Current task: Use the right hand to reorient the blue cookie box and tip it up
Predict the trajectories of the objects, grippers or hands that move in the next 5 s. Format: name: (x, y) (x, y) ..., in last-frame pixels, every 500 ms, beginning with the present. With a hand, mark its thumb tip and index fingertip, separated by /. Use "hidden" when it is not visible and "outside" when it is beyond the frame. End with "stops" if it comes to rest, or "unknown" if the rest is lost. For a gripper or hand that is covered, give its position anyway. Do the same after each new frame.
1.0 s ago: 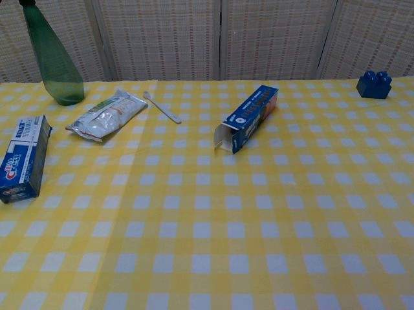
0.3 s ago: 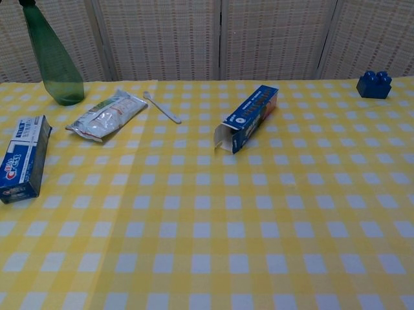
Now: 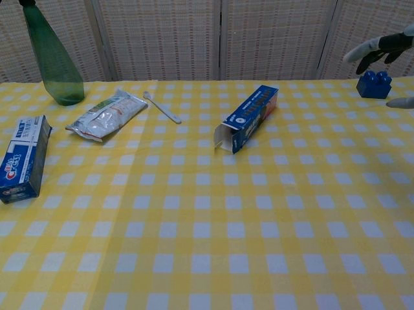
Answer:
blue cookie box: (248, 118) (248, 118) (248, 118) (248, 119) (246, 126) (238, 152) (230, 147) (234, 150) (236, 152) (247, 160) (249, 160)
right robot hand: (387, 104)/(344, 60) (298, 114)/(255, 68) (267, 125)/(228, 89) (260, 128)/(227, 103) (255, 136)/(226, 116) (248, 163)/(209, 138) (252, 129)/(215, 104) (244, 115)/(215, 99) (255, 113)/(229, 109) (285, 128)/(253, 121) (302, 152)/(259, 118)

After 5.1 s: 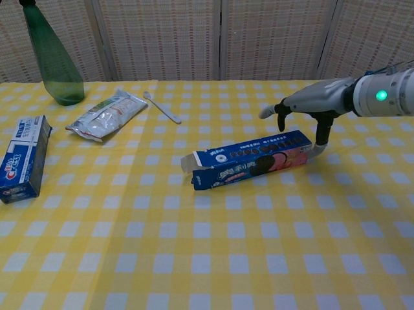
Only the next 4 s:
blue cookie box: (250, 160) (250, 159) (250, 147) (257, 97) (266, 49) (243, 79) (251, 141) (274, 173) (272, 171)
right robot hand: (305, 156)/(260, 117) (302, 159)/(270, 135) (300, 139)/(278, 118) (298, 76)/(277, 55) (292, 29)/(276, 1) (276, 58)/(254, 20) (291, 119)/(267, 82) (345, 142)/(305, 92) (397, 129)/(356, 74)

